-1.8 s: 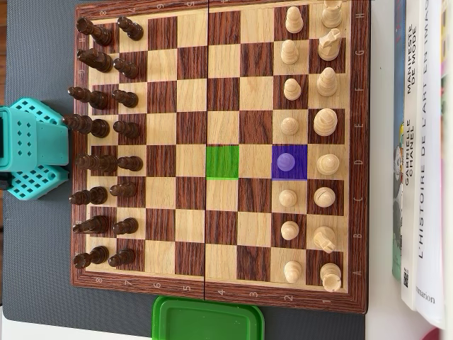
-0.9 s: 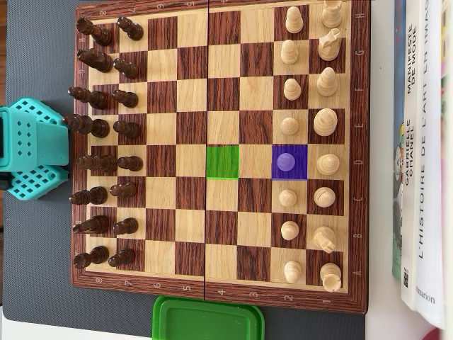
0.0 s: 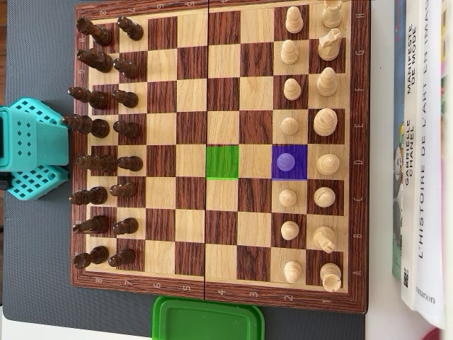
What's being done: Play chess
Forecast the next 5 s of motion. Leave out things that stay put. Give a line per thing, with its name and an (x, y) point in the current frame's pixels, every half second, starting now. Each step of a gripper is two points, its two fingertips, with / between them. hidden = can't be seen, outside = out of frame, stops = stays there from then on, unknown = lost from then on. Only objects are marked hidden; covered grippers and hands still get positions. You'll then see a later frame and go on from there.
gripper: outside outside outside outside outside (115, 37)/(107, 84) (187, 68)/(184, 103) (200, 134)/(203, 161) (228, 139)/(232, 164) (245, 141)/(246, 165) (271, 144)/(273, 168)

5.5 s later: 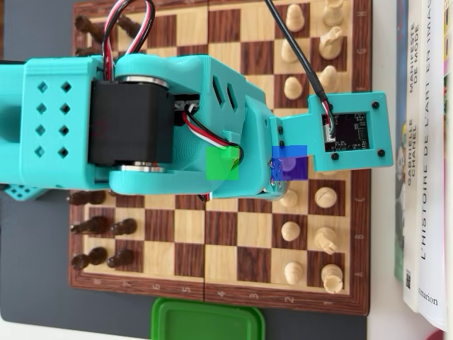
white pawn: (286, 162) hidden hidden hidden hidden hidden hidden hidden (218, 155) (222, 155) (222, 158)
gripper: (284, 147)/(285, 170) (289, 151)/(291, 173) (288, 152)/(290, 174) (287, 152)/(288, 174) (287, 152)/(288, 164) (287, 152)/(287, 157) (285, 151)/(285, 156) (247, 148)/(247, 154) (209, 147)/(209, 152) (214, 148)/(214, 153) (215, 149)/(215, 154)

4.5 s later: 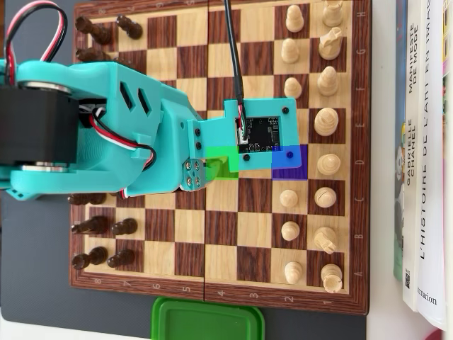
gripper: (214, 148)/(214, 153) (215, 149)/(215, 154) (217, 149)/(218, 156) (218, 149)/(218, 162) (220, 142)/(222, 161) (205, 135)/(206, 156) (201, 127)/(201, 152) (165, 110)/(162, 143) (39, 86)/(31, 128) outside outside

